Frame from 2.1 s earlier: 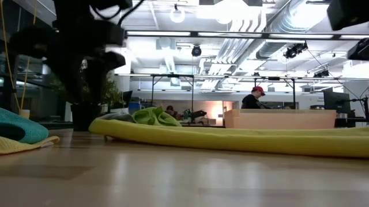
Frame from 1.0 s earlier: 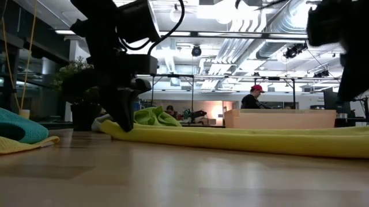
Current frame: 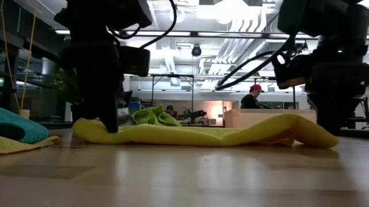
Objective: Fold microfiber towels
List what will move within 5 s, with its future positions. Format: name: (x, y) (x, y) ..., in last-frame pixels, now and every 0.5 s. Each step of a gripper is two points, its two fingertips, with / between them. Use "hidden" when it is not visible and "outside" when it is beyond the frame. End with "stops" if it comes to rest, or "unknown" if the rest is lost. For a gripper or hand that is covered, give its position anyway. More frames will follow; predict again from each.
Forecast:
yellow microfiber towel: (208, 133) (209, 136) (205, 136) (185, 128) (179, 131) (182, 136) (182, 136) (182, 136) (182, 136) (182, 136) (186, 136)
robot's left gripper: (115, 132)/(115, 132) (112, 133)/(112, 133) (109, 129)/(109, 129) (111, 82)/(111, 82) (95, 108)/(95, 108) (85, 133)/(80, 133) (70, 102)/(53, 98) (72, 101)/(67, 97) (81, 97)/(79, 93) (87, 95)/(87, 89) (88, 94)/(89, 89)
robot's right gripper: (325, 148)/(325, 148) (343, 135)/(343, 135) outside (332, 99)/(344, 113) (329, 105)/(347, 125) (324, 99)/(342, 121) (322, 100)/(342, 122) (292, 124)/(319, 145) (279, 131)/(306, 151) (272, 136)/(299, 152) (285, 147)/(295, 152)

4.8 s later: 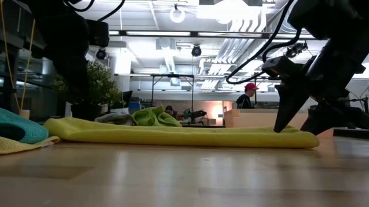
yellow microfiber towel: (182, 136) (191, 136) (271, 136) (268, 135) (269, 129) (254, 124) (232, 123) (211, 122) (197, 122) (195, 123) (194, 125)
robot's left gripper: (88, 94)/(88, 89) (93, 92)/(94, 86) (114, 82)/(116, 72) (130, 133)/(130, 133) (137, 141)/(137, 141) (137, 141)/(137, 141) (137, 140)/(137, 140) (138, 140)/(138, 140) (138, 140)/(138, 140) (138, 140)/(138, 140) (122, 122)/(122, 122)
robot's right gripper: (278, 142)/(295, 152) (298, 150)/(299, 150) outside (368, 122)/(368, 122) (337, 95)/(337, 95) (261, 93)/(261, 93) (210, 89)/(210, 89) (186, 78)/(186, 78) (168, 93)/(168, 93) (161, 84)/(171, 99) (207, 59)/(220, 76)

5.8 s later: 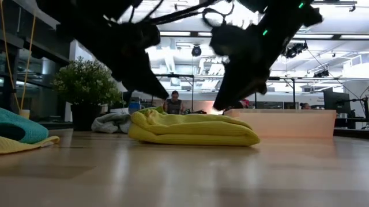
yellow microfiber towel: (193, 129) (190, 130) (187, 132) (186, 132) (186, 132) (186, 132) (190, 127) (198, 115) (206, 102) (217, 103) (235, 101)
robot's left gripper: (168, 98)/(168, 98) (147, 135)/(147, 135) (144, 136)/(144, 136) (144, 136)/(144, 136) (144, 136)/(144, 136) (145, 136)/(145, 136) (155, 116)/(155, 116) outside outside stops
robot's right gripper: (215, 111)/(215, 111) (223, 125)/(223, 126) (248, 105)/(249, 105) (263, 94)/(276, 112) (226, 123)/(250, 148) (216, 130)/(240, 152) (238, 151)/(240, 152) (268, 98)/(268, 99) (225, 77)/(225, 77) (232, 82)/(232, 82) (259, 86)/(259, 86)

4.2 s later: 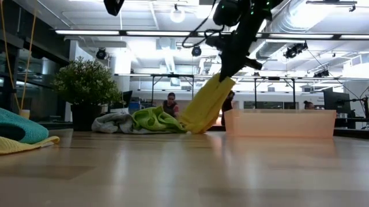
yellow microfiber towel: (206, 105) (225, 103) (241, 101) (255, 99) (265, 104) (274, 113) (283, 123) (287, 127) stops
translucent pink plastic bin: (280, 123) (280, 123) (287, 123) (296, 124) stops
robot's right gripper: (222, 82)/(222, 82) (241, 84)/(241, 84) (266, 86)/(266, 86) (281, 86)/(281, 86) (290, 86)/(290, 86) (295, 114)/(295, 114) (299, 120)/(299, 120) (302, 121)/(307, 120) (293, 104)/(306, 102) (243, 67)/(246, 69) (228, 104)/(228, 104)

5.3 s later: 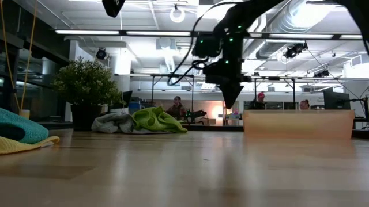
teal microfiber towel: (14, 128) (14, 128) (14, 128) (14, 128) (14, 128) (14, 128) (14, 127) (22, 114) (101, 70) (163, 83) (152, 104)
robot's left gripper: outside outside outside outside (112, 20)/(109, 14) outside outside outside (142, 24)/(142, 24) (158, 37)/(158, 37) (104, 73)/(104, 73)
robot's right gripper: (229, 109)/(229, 109) (243, 112)/(243, 112) (257, 108)/(257, 108) (229, 62)/(229, 62) (246, 29)/(246, 29) (248, 34)/(248, 34) (249, 37)/(249, 37) (249, 36)/(249, 36) (247, 34)/(247, 34) (248, 36)/(248, 36) (237, 67)/(237, 80)

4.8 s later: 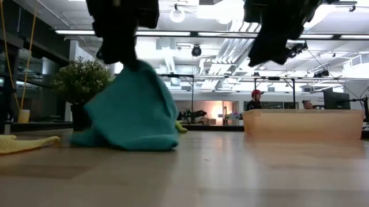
teal microfiber towel: (134, 113) (178, 91) (182, 101) (169, 118) (167, 122) (167, 122) (168, 122) (172, 119) (173, 121) (172, 116) (168, 102)
robot's left gripper: (134, 71)/(134, 71) (159, 40)/(159, 40) (173, 55)/(173, 55) (162, 103)/(160, 101) (164, 74)/(157, 76) (144, 105)/(138, 104) (157, 91)/(153, 86) (175, 78)/(172, 74) (181, 99)/(179, 98) (184, 67)/(184, 67) (176, 22)/(176, 22)
robot's right gripper: (249, 58)/(249, 66) (238, 65)/(237, 80) (250, 45)/(249, 58) (248, 43)/(247, 57) (245, 45)/(245, 58) (244, 45)/(245, 58) (243, 46)/(244, 58) (242, 47)/(243, 59) (242, 47)/(243, 59) (241, 47)/(243, 59) (241, 50)/(243, 60)

